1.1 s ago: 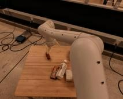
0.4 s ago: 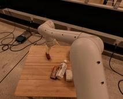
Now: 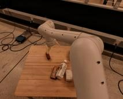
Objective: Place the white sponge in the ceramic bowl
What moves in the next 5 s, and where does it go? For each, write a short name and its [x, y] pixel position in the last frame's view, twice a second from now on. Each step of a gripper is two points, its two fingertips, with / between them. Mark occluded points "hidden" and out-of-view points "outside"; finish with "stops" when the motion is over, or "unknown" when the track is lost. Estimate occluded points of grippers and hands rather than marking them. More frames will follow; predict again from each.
robot's right gripper: [58, 49]/[48, 55] [58, 49]/[48, 55] [59, 49]/[49, 55] [67, 54]/[56, 59] [72, 61]/[60, 65] [75, 66]/[63, 71] [74, 69]/[64, 75] [73, 70]/[63, 78] [74, 71]/[64, 78] [73, 72]/[64, 80] [72, 74]/[66, 78]

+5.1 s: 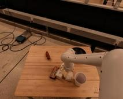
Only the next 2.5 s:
white sponge: [69, 75] [70, 72] [72, 65] [75, 59] [76, 56] [76, 54]
robot's right gripper: [71, 74]/[67, 78] [69, 72]/[69, 72] [72, 65]/[71, 65] [76, 56]/[75, 56] [78, 52]/[74, 54] [80, 50]/[72, 54]

